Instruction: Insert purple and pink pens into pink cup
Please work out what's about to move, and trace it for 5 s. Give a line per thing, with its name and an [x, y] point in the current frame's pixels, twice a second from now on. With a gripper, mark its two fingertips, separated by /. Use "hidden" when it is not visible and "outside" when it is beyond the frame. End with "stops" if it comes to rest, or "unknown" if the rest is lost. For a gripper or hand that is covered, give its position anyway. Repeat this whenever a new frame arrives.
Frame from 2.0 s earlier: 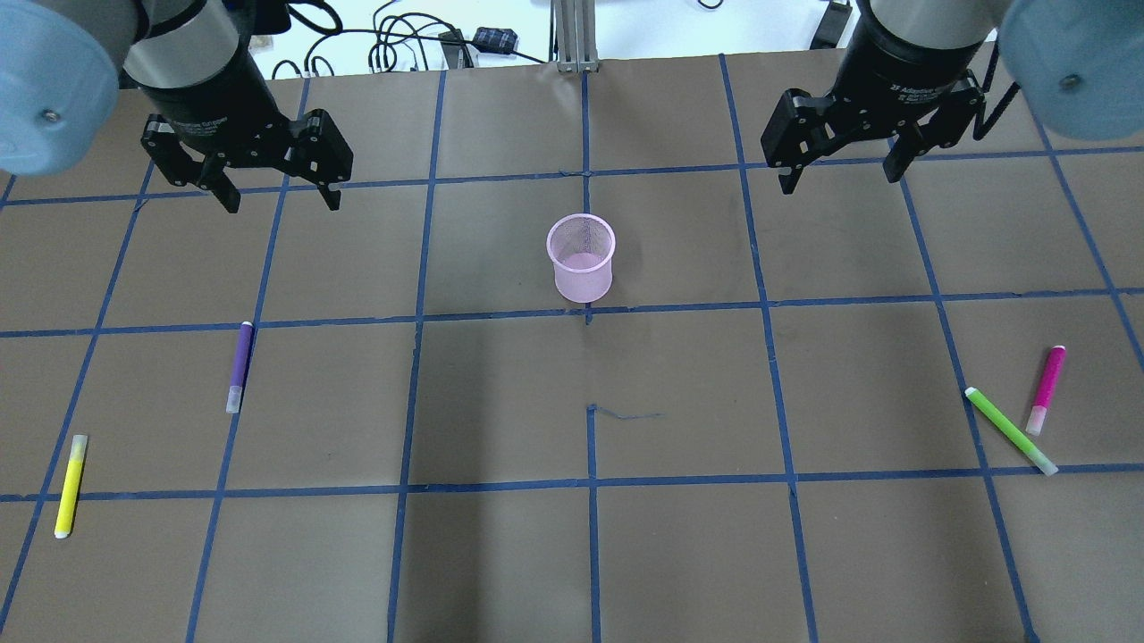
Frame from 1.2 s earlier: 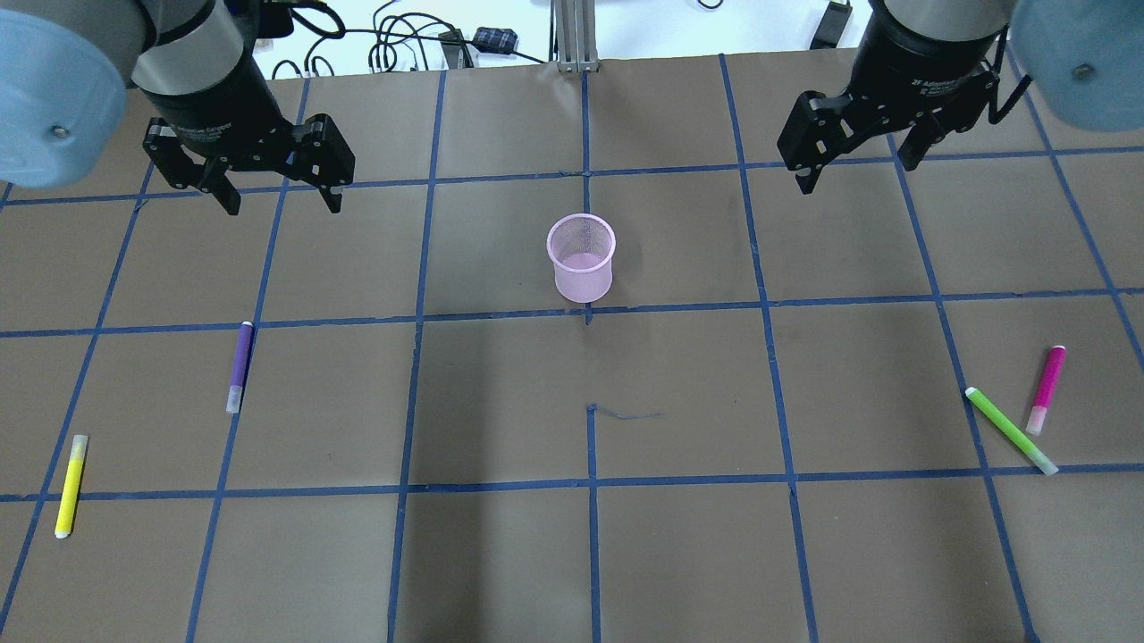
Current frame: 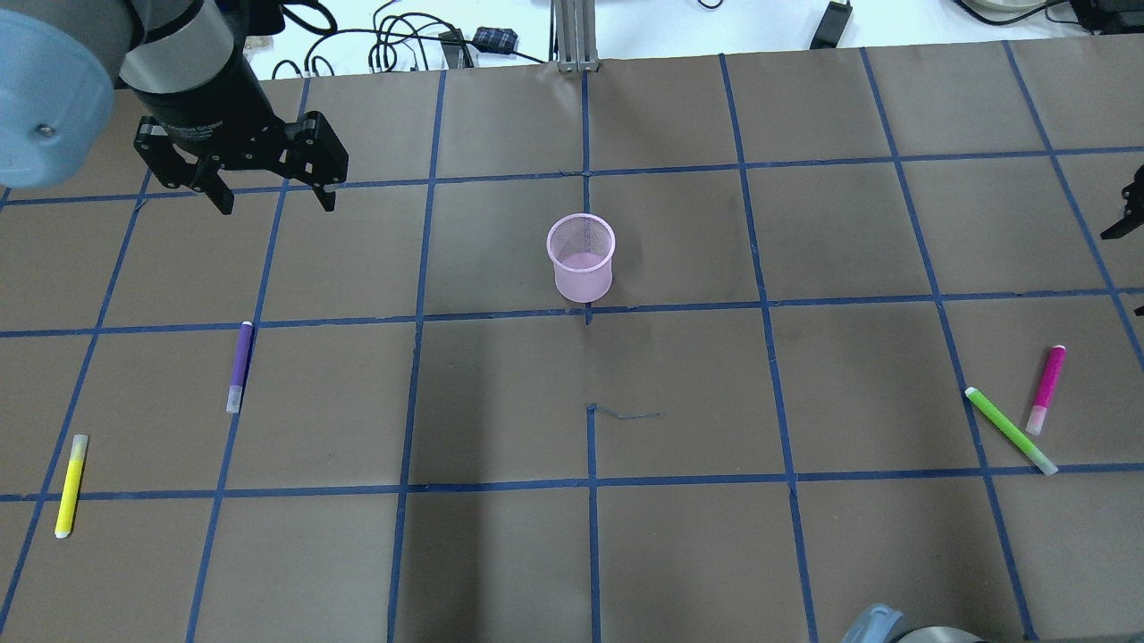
pink pen: [1046, 389] [1046, 389] [1046, 389] [1046, 389] [1046, 388] [1046, 382] [1095, 317] [1043, 262] [894, 227] [778, 216] [685, 222]
robot's left gripper: [235, 207]/[329, 204] [233, 207]/[326, 203] [232, 207]/[325, 203] [232, 207]/[325, 203] [230, 206]/[323, 202] [215, 207]/[308, 201] [173, 216]/[262, 212] [131, 262]/[203, 264] [157, 282]/[214, 288] [194, 313]/[247, 314] [211, 334]/[263, 328]
robot's right gripper: [1136, 314]/[1102, 245] [1085, 351]/[1036, 301] [1090, 375]/[1037, 334] [1079, 379]/[1036, 348] [1071, 383]/[1031, 355] [1055, 373]/[1043, 365] [1113, 317]/[1102, 307] [1141, 246]/[1133, 233] [965, 213]/[960, 200] [759, 195]/[757, 181] [645, 198]/[645, 185]

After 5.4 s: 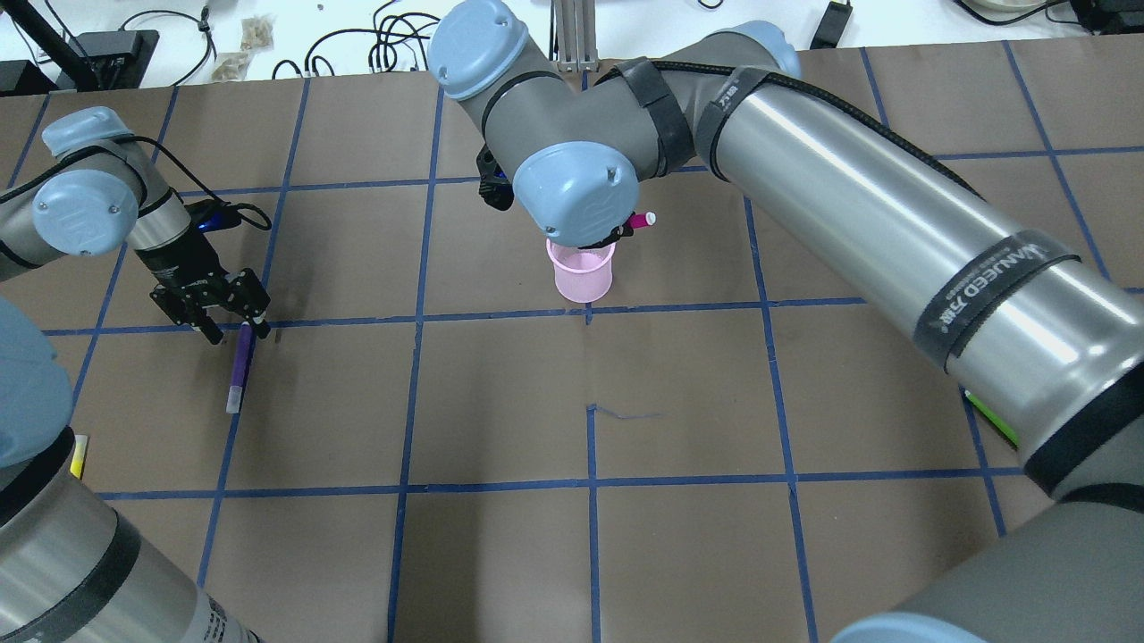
pink pen: [604, 227] [613, 248] [606, 249] [592, 253] stops
purple pen: [240, 366] [240, 366] [239, 365] [236, 360] [228, 341] [270, 291] [410, 222] [553, 181] [569, 192] [573, 196] [574, 211]
robot's left gripper: [220, 340]/[266, 334] [233, 344]/[263, 340] [236, 345]/[262, 342] [242, 341]/[252, 339] [232, 315]/[242, 314] [261, 266]/[273, 266] [402, 183]/[416, 182] [550, 136]/[564, 135] [559, 154]/[573, 153] [563, 158]/[577, 157] [564, 174]/[577, 174]
robot's right gripper: [626, 232]/[628, 220] [635, 252]/[636, 240] [630, 248]/[632, 236] [620, 247]/[622, 230] [613, 257]/[621, 199] [667, 189]/[691, 122] [799, 189]/[856, 131] [794, 173]/[880, 145] [780, 175]/[872, 166] [777, 184]/[870, 177] [769, 181]/[861, 176]

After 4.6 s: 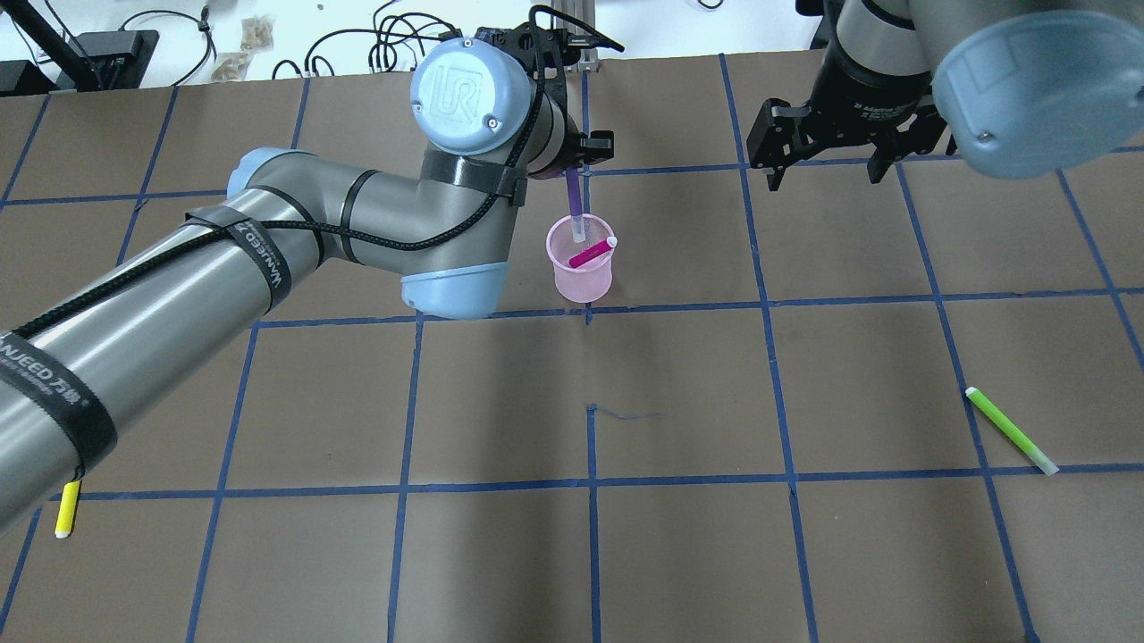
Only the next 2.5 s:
purple pen: [574, 197] [574, 216] [571, 237] stops
robot's left gripper: [564, 158]/[578, 158] [564, 177]/[577, 177] [564, 200]/[577, 199] [518, 196]/[578, 191] [433, 171]/[508, 159] [294, 207]/[385, 201]

